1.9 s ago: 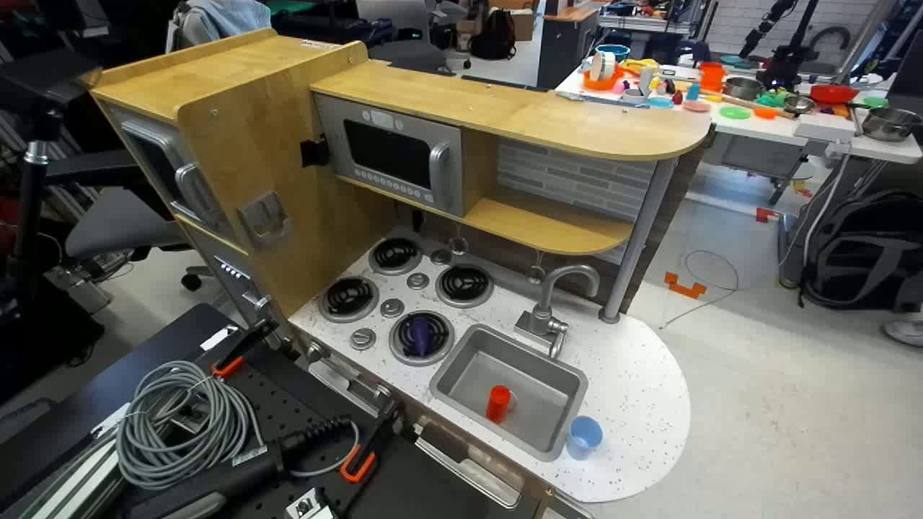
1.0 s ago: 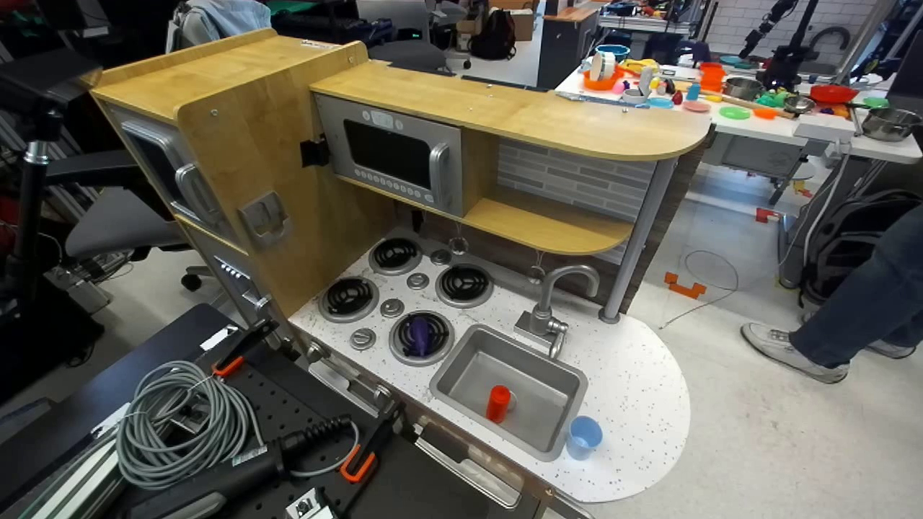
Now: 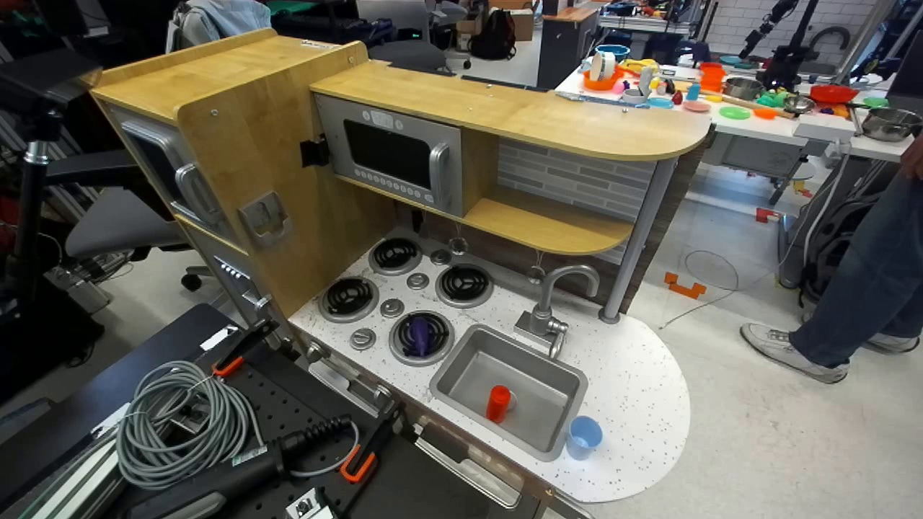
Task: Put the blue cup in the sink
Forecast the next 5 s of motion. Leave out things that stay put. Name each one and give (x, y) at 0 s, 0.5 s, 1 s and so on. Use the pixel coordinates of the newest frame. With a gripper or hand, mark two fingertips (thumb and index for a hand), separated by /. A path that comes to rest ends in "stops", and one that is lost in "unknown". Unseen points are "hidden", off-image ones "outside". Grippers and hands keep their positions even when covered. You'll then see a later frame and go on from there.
human hand: (904, 172)/(913, 180) (902, 171)/(911, 179) (901, 170)/(910, 179) (902, 171)/(912, 180) (904, 172)/(913, 180) (898, 172)/(907, 183) (919, 153)/(904, 166) outside outside outside outside
gripper: (74, 31)/(48, 3) (170, 57)/(142, 30) (324, 141)/(290, 113) (439, 224)/(400, 194) (521, 309)/(473, 271) (577, 387)/(527, 344) (583, 430)/(533, 390) (602, 452)/(550, 415) (608, 446)/(556, 414) (602, 435)/(550, 406) (597, 435)/(545, 408)

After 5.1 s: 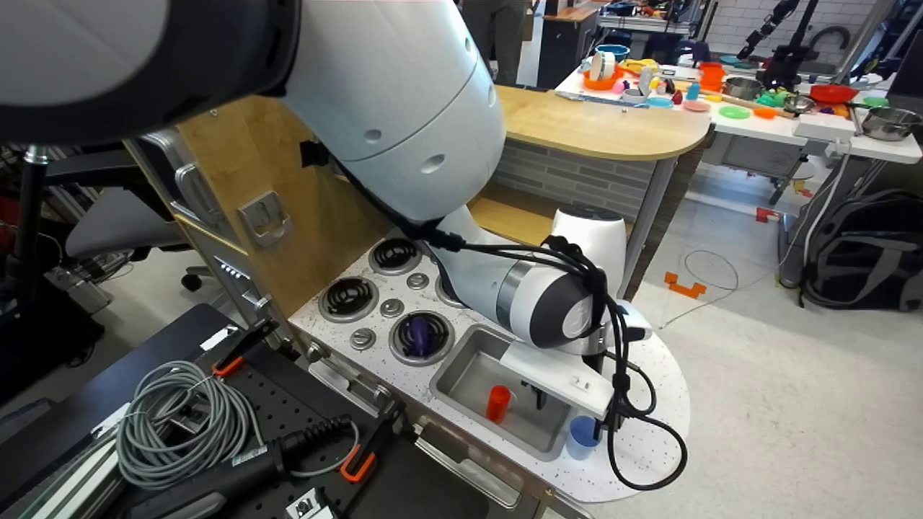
blue cup: (584, 437) (584, 437) (578, 443) (576, 430) (564, 419) (548, 410) (531, 400) (538, 391) stops
human hand: outside outside (454, 40)/(463, 48) outside outside outside (702, 62)/(711, 68) outside outside outside outside
gripper: (596, 434)/(544, 407) (580, 440)/(529, 413) (571, 432)/(538, 416) (563, 418)/(561, 416) (542, 390)/(540, 389) (519, 388)/(518, 387) (517, 385)/(516, 384) (531, 376)/(530, 375) (536, 377)/(534, 377) (536, 380)/(534, 379) (552, 388)/(527, 375)

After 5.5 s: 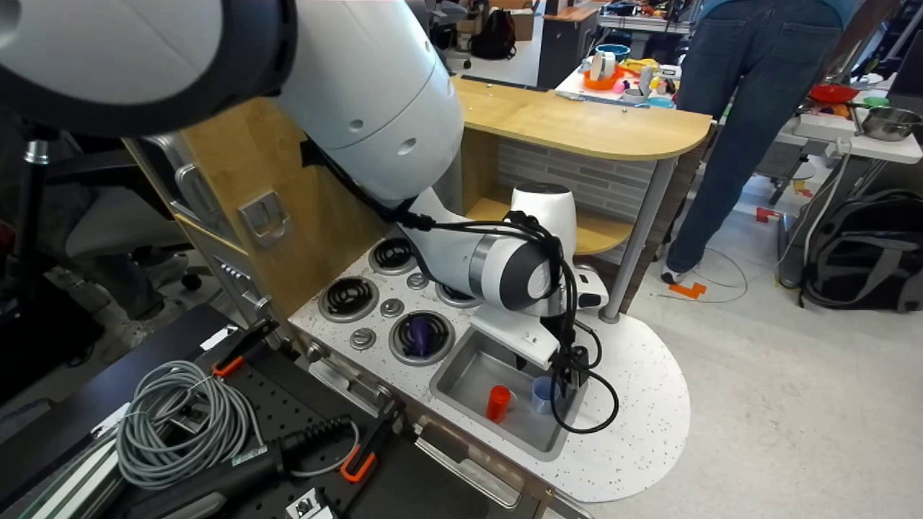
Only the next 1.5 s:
gripper: (566, 392)/(524, 367) (569, 429)/(523, 394) (579, 403)/(526, 355) (569, 399)/(516, 349)

